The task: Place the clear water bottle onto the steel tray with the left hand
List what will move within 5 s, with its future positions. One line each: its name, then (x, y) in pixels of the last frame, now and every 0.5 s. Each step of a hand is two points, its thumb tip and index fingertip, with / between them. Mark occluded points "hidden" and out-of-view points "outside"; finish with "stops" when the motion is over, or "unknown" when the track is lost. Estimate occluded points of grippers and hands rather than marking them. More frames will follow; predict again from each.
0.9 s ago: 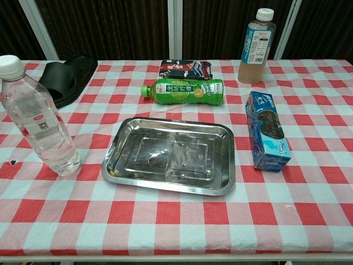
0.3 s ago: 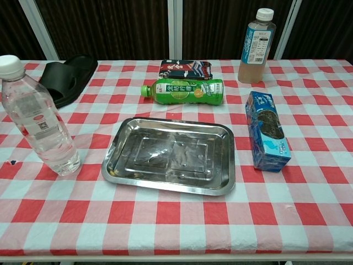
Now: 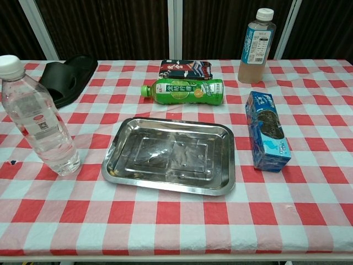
clear water bottle: (40, 118) (40, 118) (40, 118) (40, 118) (34, 93) (32, 48) (62, 22) (85, 36) (117, 44) (44, 20) (54, 31)
left robot hand: outside (4, 129)/(0, 83) (31, 132)/(18, 84) (46, 131)/(33, 90) (39, 103)/(30, 69) (33, 54)/(28, 25) (65, 19)/(56, 1) (91, 37)/(84, 14) (124, 47)/(117, 20) (49, 26)/(43, 2) (58, 37)/(53, 9)

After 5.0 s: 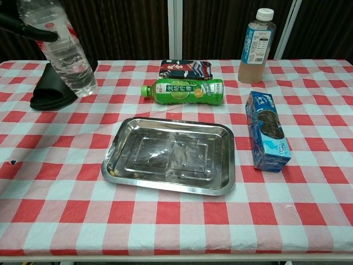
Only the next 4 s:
clear water bottle: (54, 31) (99, 57) (128, 80) (126, 95) (127, 104) (130, 108) stops
left robot hand: (58, 37)/(53, 9) (102, 61)/(96, 32) (131, 86)/(125, 53) (131, 100)/(123, 69) (130, 108)/(121, 71) (132, 108)/(112, 61) (129, 64)/(116, 22) outside outside

